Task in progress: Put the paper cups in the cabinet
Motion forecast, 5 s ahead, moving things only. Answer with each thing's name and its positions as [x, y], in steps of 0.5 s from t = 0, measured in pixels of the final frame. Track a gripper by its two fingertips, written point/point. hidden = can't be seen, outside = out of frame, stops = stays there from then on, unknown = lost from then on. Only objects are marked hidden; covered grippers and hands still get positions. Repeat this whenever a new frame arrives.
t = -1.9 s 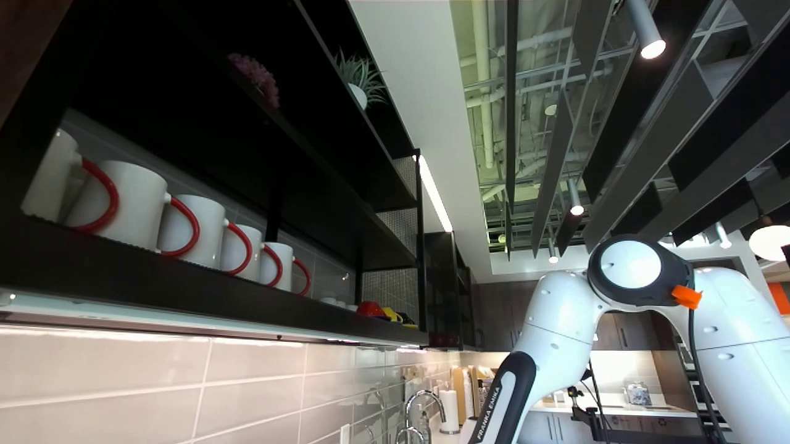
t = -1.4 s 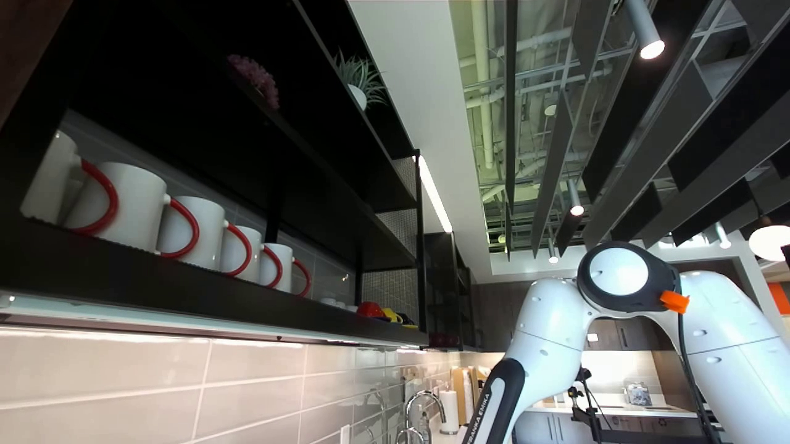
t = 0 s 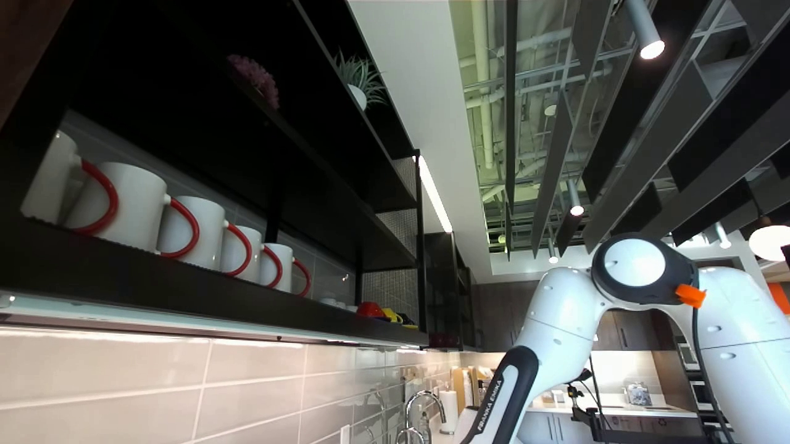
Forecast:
patterned paper cup: hidden hidden hidden hidden hidden [400, 341] [398, 320] [400, 296] [399, 276] [385, 277] [372, 279]
patterned paper cup: hidden hidden hidden hidden hidden [412, 329] [411, 311] [413, 292] [413, 277] [401, 279] [389, 281]
gripper: outside outside outside outside [417, 367]/[416, 368] [408, 313]/[407, 314] [407, 298]/[406, 298] [408, 282]/[407, 283] [409, 263]/[408, 263] [395, 264]/[394, 264] [378, 265]/[377, 265]

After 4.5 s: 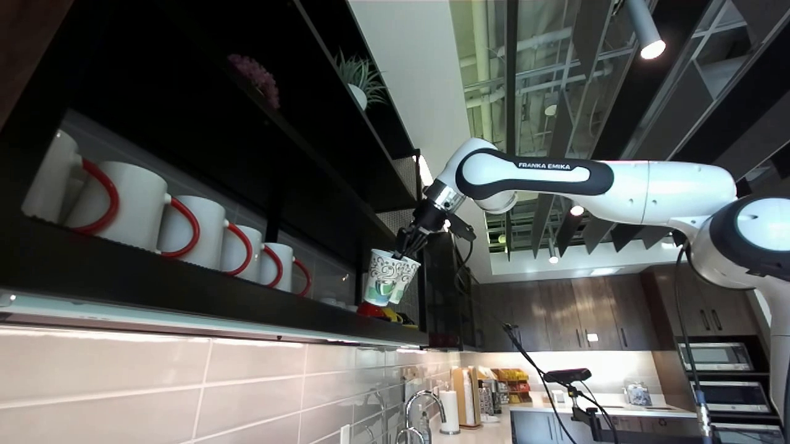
patterned paper cup: [384, 277] [371, 279] [358, 281] [353, 283] [352, 284] stops
patterned paper cup: [400, 279] [389, 281] [377, 283] [372, 285] stops
gripper: [394, 265]/[393, 265] [377, 265]/[376, 265] [368, 267]/[367, 267] [366, 271]/[365, 271] [364, 274]/[362, 274] [362, 275]/[359, 274] [364, 280]/[351, 277] [367, 275]/[350, 270] [367, 272]/[349, 266] [369, 256]/[352, 249] [381, 242]/[364, 234]

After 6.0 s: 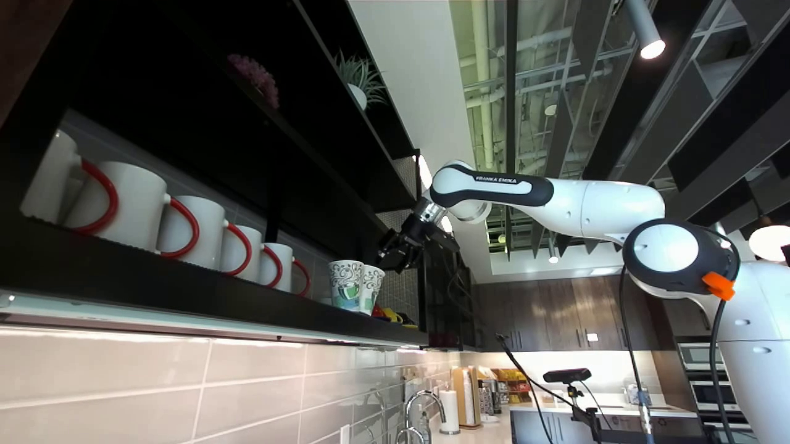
gripper: [397, 272]/[378, 265] [391, 280]/[375, 273] [383, 282]/[377, 279] [377, 280]/[376, 279] [377, 276]/[376, 275] [379, 277]/[379, 276] [377, 280]/[376, 280] [377, 282]/[371, 280] [385, 273]/[369, 266] [395, 261]/[376, 251] [411, 266]/[393, 255]

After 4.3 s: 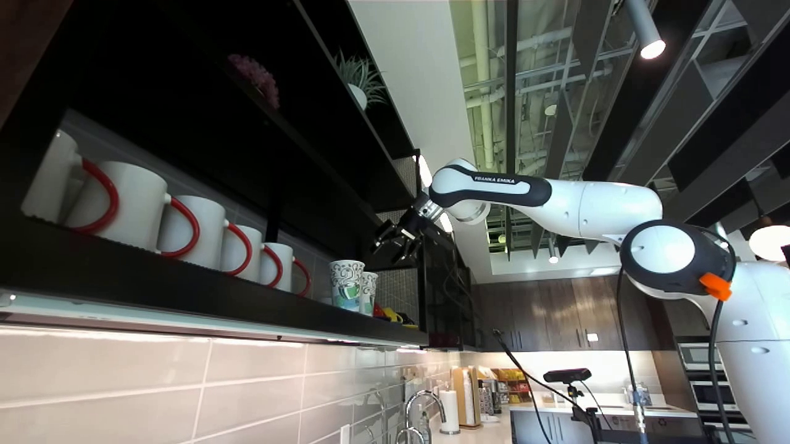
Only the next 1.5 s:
gripper: [393, 262]/[373, 253] [405, 263]/[386, 253] [427, 275]/[411, 265] [446, 291]/[431, 280]

